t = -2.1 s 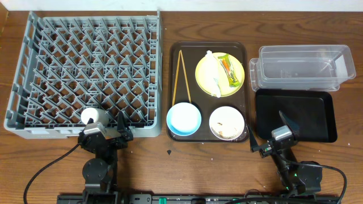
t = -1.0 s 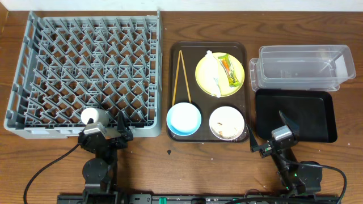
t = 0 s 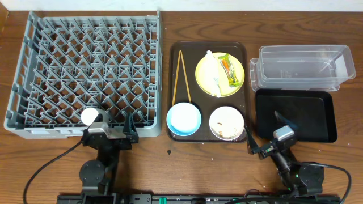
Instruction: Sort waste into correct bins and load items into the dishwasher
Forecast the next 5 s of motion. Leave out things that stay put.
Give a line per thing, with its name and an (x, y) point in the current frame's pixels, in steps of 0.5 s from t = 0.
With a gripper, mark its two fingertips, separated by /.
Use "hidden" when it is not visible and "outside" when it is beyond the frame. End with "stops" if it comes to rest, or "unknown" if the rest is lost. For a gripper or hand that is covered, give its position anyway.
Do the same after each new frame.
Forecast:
crumpled white napkin: (213, 74) (213, 74) (213, 74) (214, 73) (215, 72) (270, 46) (288, 66) hidden (289, 70) stops
green and orange snack wrapper: (229, 70) (229, 70) (229, 70) (229, 70) (229, 70) (229, 70) (229, 70) (229, 70) (229, 70) hidden (278, 63)
robot's left gripper: (101, 114)/(129, 113) (112, 98)/(141, 100) (126, 95)/(152, 96) stops
robot's right gripper: (245, 126)/(274, 113) (249, 109)/(278, 98) (227, 74)/(250, 71) (206, 77)/(224, 76) (216, 82)/(216, 82) (274, 54)/(274, 54) (279, 48)/(288, 60) (223, 53)/(238, 53) (217, 65)/(232, 61) (227, 71)/(227, 71) (286, 51)/(286, 51)

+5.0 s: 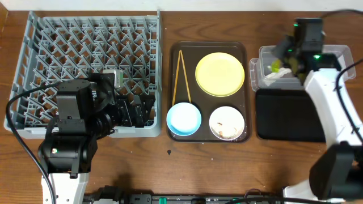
robot's left gripper: (129, 96)/(154, 97) (129, 96)/(154, 97) (129, 96)/(154, 98) (127, 102)/(152, 103) (100, 112)/(130, 106) (101, 114)/(130, 108) (101, 114)/(130, 108) (101, 115)/(130, 110) stops
robot's right gripper: (286, 51)/(286, 51) (281, 46)/(293, 56) (213, 90)/(225, 89) (192, 120)/(201, 116) (194, 117)/(204, 113) (194, 113)/(203, 110) (193, 112)/(203, 109) (195, 115)/(203, 113) (192, 108)/(200, 105) (206, 115)/(215, 114) (210, 123)/(215, 124)

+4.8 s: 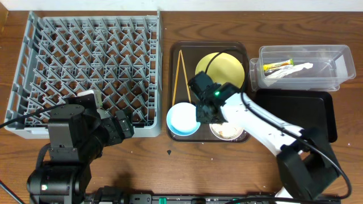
white bowl: (227, 123) (230, 123) (243, 110) (267, 105) (281, 102) (285, 100) (285, 104) (283, 109) (260, 113) (230, 114) (223, 114)
rice and food scraps: (227, 127) (230, 127) (243, 114) (271, 114) (283, 118) (283, 121) (283, 123) (283, 123) (283, 117) (286, 114) (286, 114)
robot's left gripper: (101, 117)/(131, 111) (101, 118)/(131, 112) (101, 119)/(131, 114) (101, 119)/(131, 114) (101, 119)/(131, 114) (101, 119)/(131, 114) (101, 119)/(131, 114) (101, 119)/(131, 114) (101, 120)/(131, 114) (104, 119)/(133, 114) (126, 98)/(150, 101)
robot's right gripper: (206, 116)/(212, 117) (214, 122)/(214, 122) (222, 106)/(222, 106) (263, 98)/(263, 98) (281, 96)/(281, 96) (290, 96)/(290, 96) (288, 99)/(288, 99) (286, 102)/(286, 102) (263, 107)/(263, 107) (214, 120)/(214, 120) (208, 121)/(220, 117)

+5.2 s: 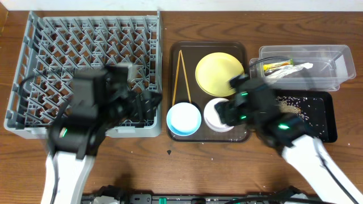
rice and food scraps: (286, 114) (280, 119) stops
wooden chopstick: (185, 76) (185, 76) (185, 76) (186, 76) (178, 71) (161, 61) (150, 70) (147, 77) stops
wooden chopstick: (176, 78) (176, 78) (176, 78) (176, 78) (176, 78) (176, 78) (176, 78) (176, 78) (179, 78) (182, 77) (185, 77)
robot's left gripper: (142, 91)/(165, 94) (170, 78)/(188, 80) (179, 86)/(192, 88) (184, 85)/(188, 85) (183, 87)/(184, 87) (161, 63)/(163, 63) (145, 76)/(146, 76) (148, 71)/(157, 72) (178, 71)/(186, 74) (176, 80)/(182, 83) (182, 82)/(190, 85)
robot's right gripper: (218, 104)/(235, 101) (263, 106)/(282, 112) (261, 106)/(280, 113) (261, 109)/(278, 115) (261, 109)/(277, 115) (261, 109)/(277, 115) (261, 109)/(277, 115) (261, 109)/(277, 115) (261, 109)/(277, 116) stops

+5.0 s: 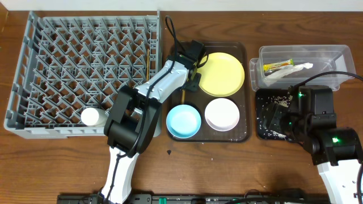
white bowl: (222, 114) (222, 114) (222, 114) (222, 114) (222, 114) (222, 114) (222, 114) (221, 113) (220, 108) hidden (106, 68)
wooden chopstick: (185, 77) (189, 77) (186, 72) (174, 67) (158, 75) (149, 79) (149, 79) (149, 79) (149, 79) hidden (149, 79)
robot's left gripper: (182, 83)/(190, 85) (182, 83)/(190, 85) (186, 86)/(187, 86) (158, 59)/(159, 59) (147, 77)/(150, 77) (160, 74)/(167, 75) (197, 95)/(210, 100) (207, 113)/(209, 113) (200, 90)/(201, 90) (116, 69)/(117, 69) (87, 68)/(88, 68)

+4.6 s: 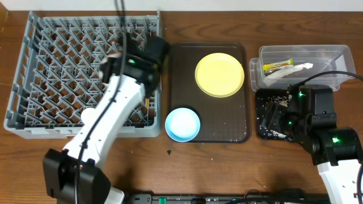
white bowl: (113, 69) (104, 68) (110, 68) (120, 72) (128, 77) (131, 78) (131, 78) (131, 78) (131, 78) (131, 78) hidden
light blue bowl: (183, 125) (183, 125) (183, 125) (183, 125) (183, 125) (183, 125) (192, 125) (208, 125) (200, 117) (186, 103) hidden
robot's left gripper: (102, 68)/(103, 68) (90, 67)/(90, 67) (98, 66)/(99, 66) (106, 65)/(115, 67) (134, 75)/(148, 81) (179, 105)/(180, 105) (215, 127)/(216, 127) (197, 118)/(205, 121) (193, 126)/(195, 127) (176, 99)/(177, 99) (97, 74)/(98, 74)

